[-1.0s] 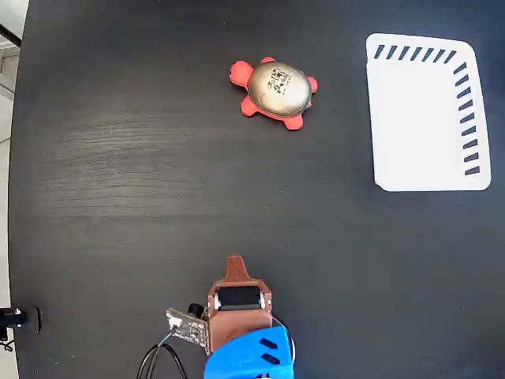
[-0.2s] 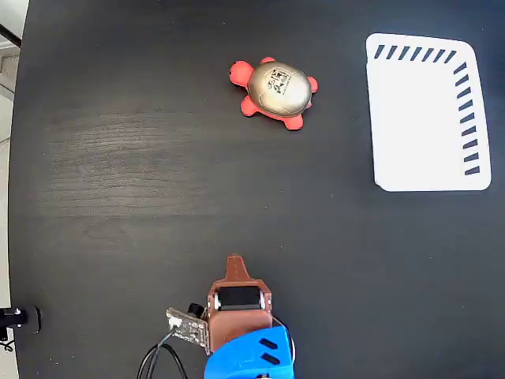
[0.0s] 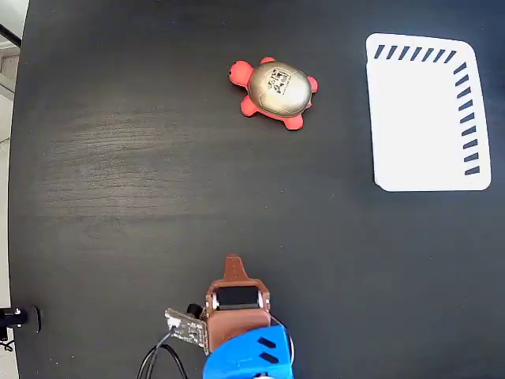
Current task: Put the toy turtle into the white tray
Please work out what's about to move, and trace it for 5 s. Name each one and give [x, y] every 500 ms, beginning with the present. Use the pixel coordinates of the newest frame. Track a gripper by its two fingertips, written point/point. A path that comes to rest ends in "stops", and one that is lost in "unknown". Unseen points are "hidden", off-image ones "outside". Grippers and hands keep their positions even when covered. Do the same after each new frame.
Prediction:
red toy turtle with gold shell: [275, 92] [275, 92] [275, 92] [275, 92] [275, 92] [275, 92] [277, 90] [277, 89] [277, 93] [294, 94] [373, 104]
brown robot gripper: [233, 255]/[233, 261] [236, 224]/[236, 231] [260, 161]/[259, 171] [283, 101]/[274, 134] [294, 63]/[274, 122] [299, 48]/[272, 117] [299, 50]/[272, 114] [295, 57]/[271, 112] [289, 69]/[271, 117] [308, 73]/[288, 119] [391, 89]/[365, 129]

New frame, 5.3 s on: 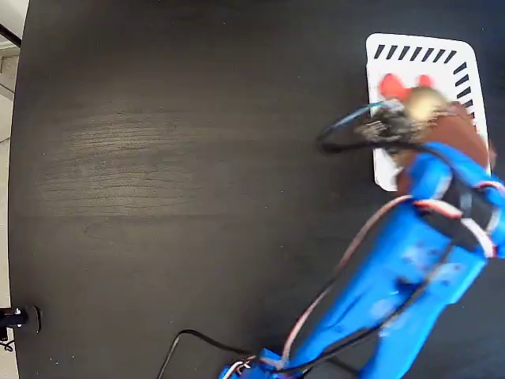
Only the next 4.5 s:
red toy turtle with gold shell: [426, 111] [434, 103] [430, 107] [427, 110] stops
brown robot gripper: [446, 99]/[416, 136] [453, 91]/[420, 126] [449, 93]/[417, 129] [455, 98]/[414, 131] [456, 96]/[411, 130] [396, 107]/[364, 136] [275, 138]/[266, 153] [225, 187]/[226, 196] [234, 226]/[234, 233] [238, 248]/[238, 254]

